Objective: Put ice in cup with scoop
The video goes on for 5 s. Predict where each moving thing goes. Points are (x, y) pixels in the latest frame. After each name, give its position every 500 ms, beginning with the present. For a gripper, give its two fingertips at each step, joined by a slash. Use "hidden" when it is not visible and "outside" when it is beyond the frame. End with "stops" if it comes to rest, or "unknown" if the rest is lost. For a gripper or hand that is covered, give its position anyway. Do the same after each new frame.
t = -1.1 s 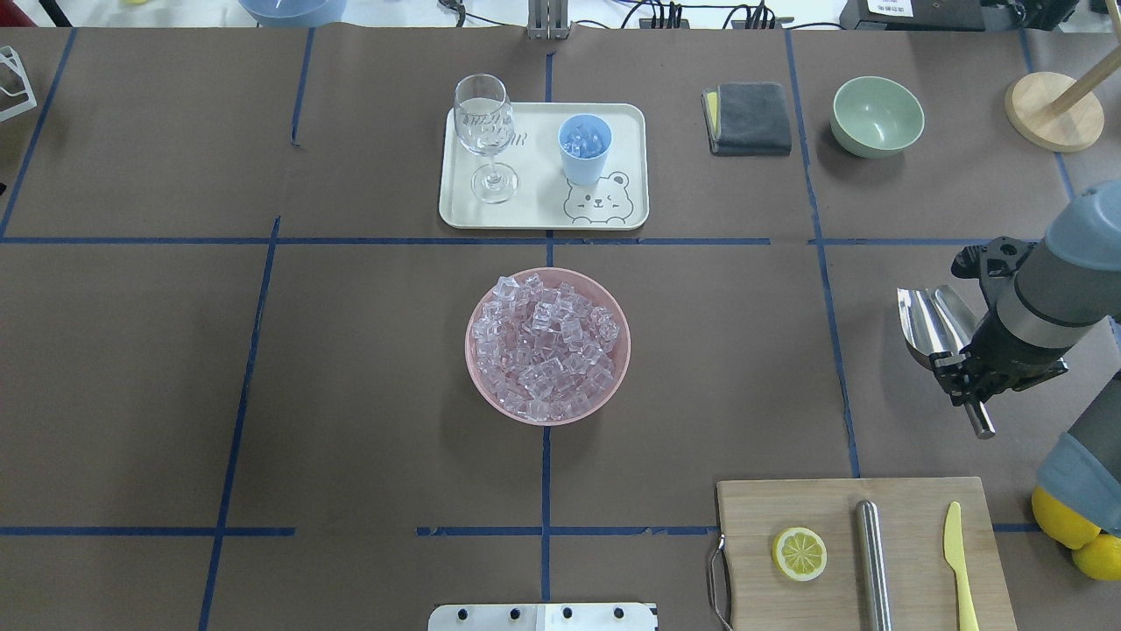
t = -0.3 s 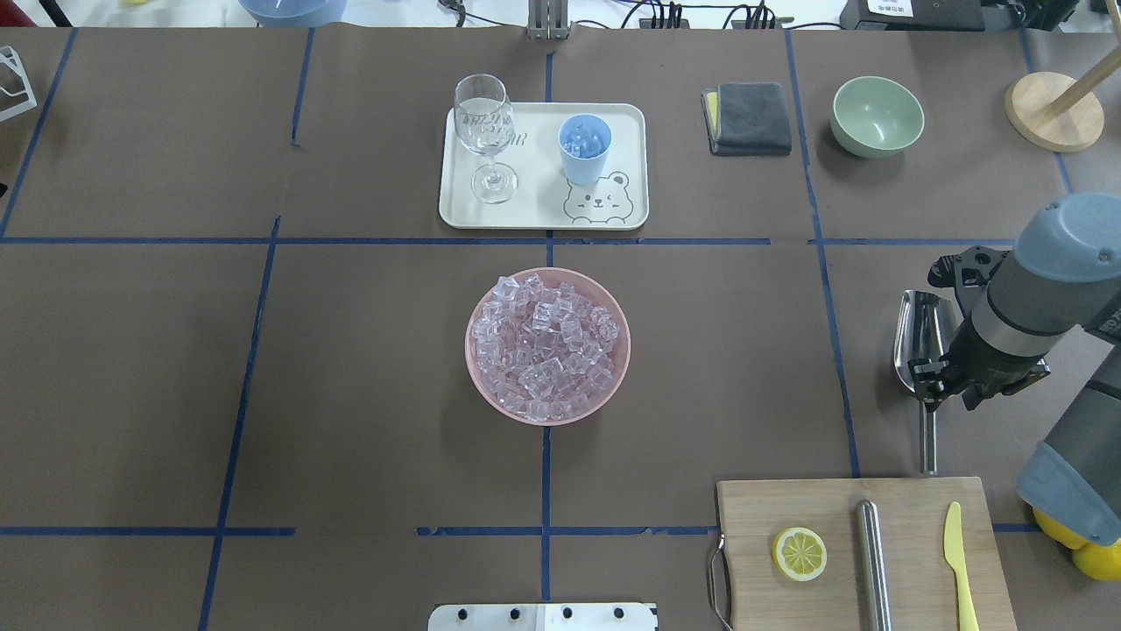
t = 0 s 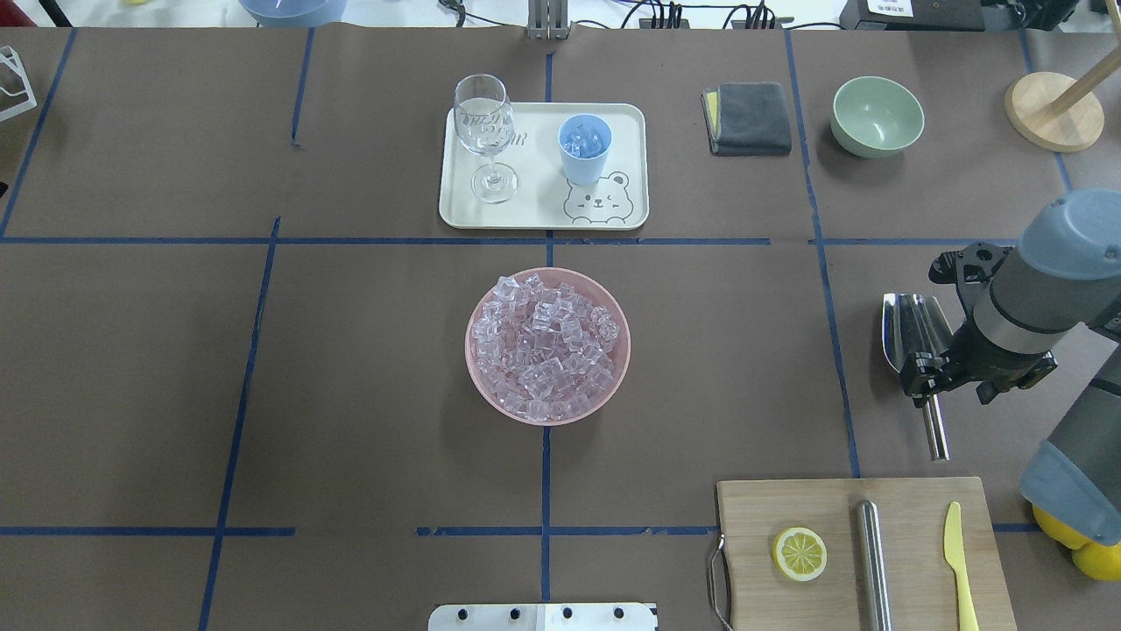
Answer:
robot's left gripper: outside/(1, 194) outside outside outside outside outside outside stops
robot's right gripper: (917, 400)/(975, 397) (972, 318)/(1052, 316) (1087, 271)/outside outside outside outside outside outside outside stops

